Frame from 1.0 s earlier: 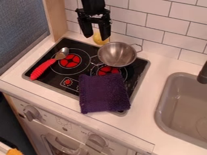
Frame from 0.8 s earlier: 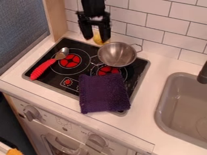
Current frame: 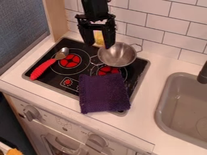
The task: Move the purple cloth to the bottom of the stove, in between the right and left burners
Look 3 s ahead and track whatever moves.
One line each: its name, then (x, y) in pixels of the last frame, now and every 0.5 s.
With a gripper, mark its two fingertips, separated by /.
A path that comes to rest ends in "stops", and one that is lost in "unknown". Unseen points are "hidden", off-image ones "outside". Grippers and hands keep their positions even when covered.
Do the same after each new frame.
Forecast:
purple cloth: (103, 94) (103, 94) (103, 94) (103, 93) (103, 92) (94, 85) (81, 76)
black robot gripper: (90, 45)/(109, 48) (92, 71)/(112, 78) (87, 80)/(106, 91) (86, 81)/(105, 91) (86, 81)/(104, 90) (75, 75)/(95, 83) (60, 66)/(80, 72)

